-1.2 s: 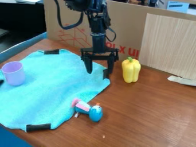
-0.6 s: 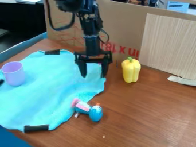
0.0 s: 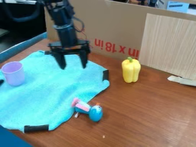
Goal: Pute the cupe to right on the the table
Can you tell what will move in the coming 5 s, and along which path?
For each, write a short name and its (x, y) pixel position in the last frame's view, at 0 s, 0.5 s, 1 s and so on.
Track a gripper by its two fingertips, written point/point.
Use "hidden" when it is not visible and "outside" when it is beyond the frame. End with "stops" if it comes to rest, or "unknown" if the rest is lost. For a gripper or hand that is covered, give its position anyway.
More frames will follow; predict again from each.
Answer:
purple cup: (13, 74) (13, 74) (13, 74) (13, 74) (13, 74) (13, 74) (13, 74) (28, 73) (43, 72) (68, 77) (100, 85)
black robot gripper: (63, 69)/(84, 68) (39, 71)/(60, 71) (24, 67)/(45, 68) (20, 66)/(41, 67) (16, 66)/(38, 68) (12, 68)/(33, 71) (13, 77)/(30, 78) (30, 75)/(42, 77) (47, 74)/(53, 75) (73, 79)/(78, 80) (107, 87)/(112, 89)

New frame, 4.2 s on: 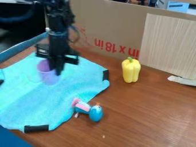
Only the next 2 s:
purple cup: (48, 72) (81, 80) (113, 88) (130, 93) (130, 96)
black robot gripper: (54, 74)/(58, 75) (87, 82)/(92, 83) (120, 90)/(125, 92) (135, 94)/(144, 97) (125, 90)/(146, 95)

